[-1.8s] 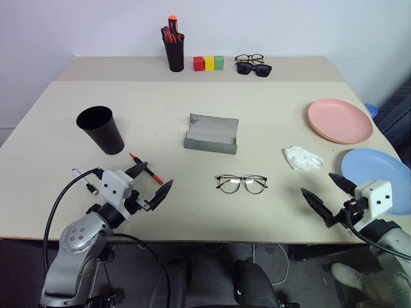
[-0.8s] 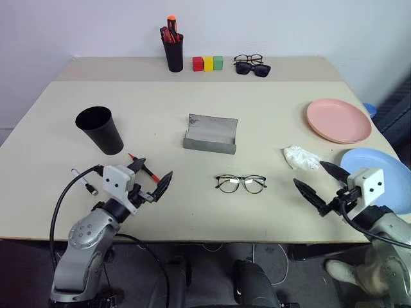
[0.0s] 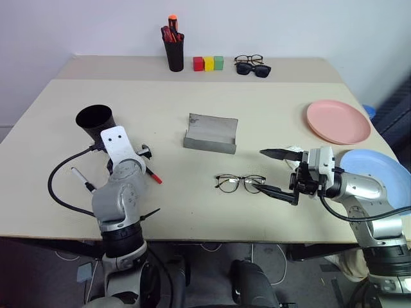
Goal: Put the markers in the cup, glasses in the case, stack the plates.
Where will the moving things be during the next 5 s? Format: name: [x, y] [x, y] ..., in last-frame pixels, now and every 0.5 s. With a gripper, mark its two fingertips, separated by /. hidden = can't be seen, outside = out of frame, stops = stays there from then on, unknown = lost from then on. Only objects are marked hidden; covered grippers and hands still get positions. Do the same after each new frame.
red and black marker: [146, 169] [137, 175] [152, 90] [94, 75] hidden hidden [93, 137] stops
white marker with black cap: [85, 182] [85, 182] [85, 182] [85, 182] [85, 182] [81, 182] [78, 183] hidden hidden [128, 102] [114, 92]
left gripper: [116, 162]/[144, 152] [128, 172]/[139, 169] [151, 78]/[158, 77] [88, 55]/[96, 56] [81, 66]/[106, 67] [86, 107]/[125, 108] [69, 159]/[103, 153] [63, 178]/[79, 171] [77, 178]/[84, 175] [108, 130]/[114, 128] [101, 91]/[115, 91]
right gripper: [252, 184]/[259, 151] [251, 182]/[260, 150] [250, 169]/[262, 139] [243, 164]/[256, 134] [243, 163]/[257, 133] [238, 166]/[250, 135] [231, 170]/[239, 139] [228, 171]/[236, 140] [230, 170]/[238, 140] [238, 162]/[250, 132] [241, 153]/[258, 124]

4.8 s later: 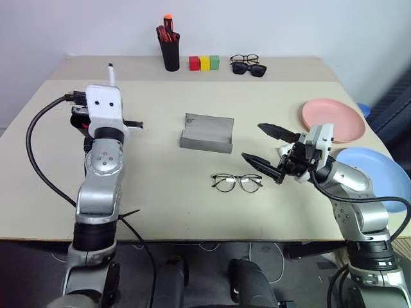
gray glasses case: [211, 134] [211, 134] [211, 134] [211, 134] [210, 134] [206, 133] [206, 136] [204, 142] [184, 165] [182, 175] [180, 185]
left gripper: [110, 90]/[118, 90] [86, 92]/[111, 92] [91, 98]/[126, 103] [192, 119]/[203, 142] [204, 134]/[206, 153] [200, 142]/[202, 149] [194, 147]/[196, 153] [192, 152]/[194, 158] [172, 173]/[174, 180] [181, 174]/[183, 181] [189, 175]/[192, 182]
right gripper: [241, 153]/[258, 124] [241, 152]/[258, 124] [245, 155]/[263, 128] [264, 170]/[287, 146] [277, 176]/[305, 154] [281, 173]/[311, 152] [275, 166]/[303, 144] [274, 165]/[302, 143] [272, 167]/[300, 144] [273, 169]/[300, 147] [273, 171]/[299, 150]

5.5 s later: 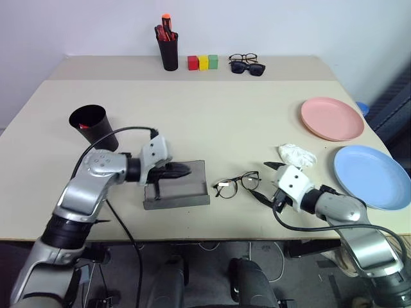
gray glasses case: [177, 185] [177, 185] [179, 183] [181, 181] [184, 179] [195, 178] stops
thin black-framed glasses: [237, 184] [237, 184] [237, 184] [238, 184] [238, 184] [252, 180] stops
left gripper: [189, 167]/[191, 172] [171, 179]/[172, 202] [165, 173]/[168, 203] [155, 171]/[160, 199] [145, 169]/[151, 195] [165, 170]/[170, 199] [159, 192]/[157, 227] [166, 183]/[164, 218] [165, 187]/[164, 223] [163, 193]/[164, 228] [162, 198]/[163, 234]
right gripper: [248, 189]/[263, 163] [241, 186]/[251, 158] [241, 178]/[253, 151] [240, 172]/[255, 145] [240, 165]/[258, 139] [249, 166]/[267, 140] [256, 175]/[265, 145] [252, 179]/[261, 151] [252, 179]/[257, 155] [250, 178]/[252, 159] [248, 176]/[247, 163]

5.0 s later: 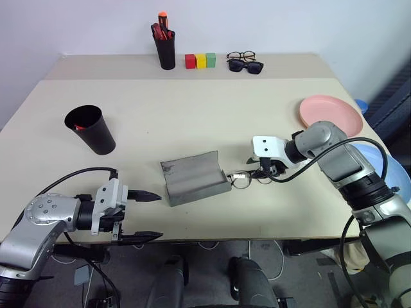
thin black-framed glasses: [252, 178] [250, 172] [250, 171] [249, 170] [250, 169] [248, 161] [216, 148] [195, 155] [194, 169] [195, 181] [195, 178]
left gripper: [162, 198]/[163, 234] [161, 196]/[163, 232] [161, 196]/[163, 232] [161, 197]/[164, 233] [161, 199]/[164, 235] [161, 198]/[164, 234] [158, 199]/[161, 235] [153, 203]/[156, 238] [149, 204]/[154, 239] [148, 192]/[154, 224] [152, 149]/[160, 163]
right gripper: [248, 176]/[247, 163] [249, 170]/[247, 161] [250, 170]/[247, 156] [250, 170]/[247, 155] [249, 167]/[247, 159] [248, 158]/[248, 154] [218, 145]/[219, 141] [197, 153]/[198, 149] [199, 166]/[200, 157] [209, 179]/[211, 161] [239, 192]/[246, 160]

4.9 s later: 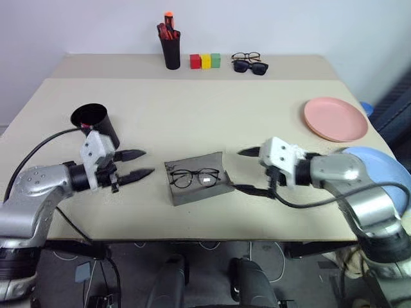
gray glasses case: [198, 178] [198, 178] [200, 186] [203, 194] stops
blue plate: [376, 180] [376, 180] [376, 180] [376, 180] [376, 180] [376, 180] [369, 153] [356, 118] [336, 116] [329, 115] [329, 115]
crumpled white tissue: [299, 157] [299, 157] [299, 157] [299, 157] [299, 157] [299, 157] [298, 157] [296, 156] [294, 156] [293, 155] [311, 142]
left gripper: [146, 153]/[155, 169] [177, 135]/[179, 138] [184, 163]/[186, 166] [189, 187]/[191, 191] [225, 162]/[229, 179] [261, 136]/[268, 166] [257, 135]/[267, 164] [254, 135]/[268, 162] [247, 136]/[263, 161] [240, 136]/[256, 160] [234, 131]/[252, 153]
right gripper: [231, 185]/[237, 153] [271, 217]/[282, 184] [272, 205]/[287, 175] [272, 188]/[291, 161] [308, 190]/[322, 171] [344, 192]/[353, 180] [339, 162]/[344, 155] [328, 129]/[334, 122] [307, 133]/[317, 124] [287, 159]/[306, 151] [304, 139]/[320, 134]

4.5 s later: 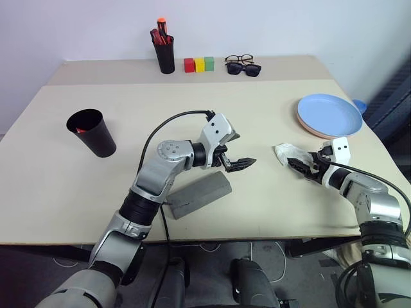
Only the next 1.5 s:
crumpled white tissue: [293, 155] [311, 142] [328, 128] hidden
left gripper: [240, 136]/[256, 160] [234, 131]/[252, 153] [227, 127]/[248, 146] [216, 128]/[239, 145]
right gripper: [287, 159]/[306, 151] [304, 139]/[320, 134] [321, 119]/[334, 116] [324, 99]/[363, 94]

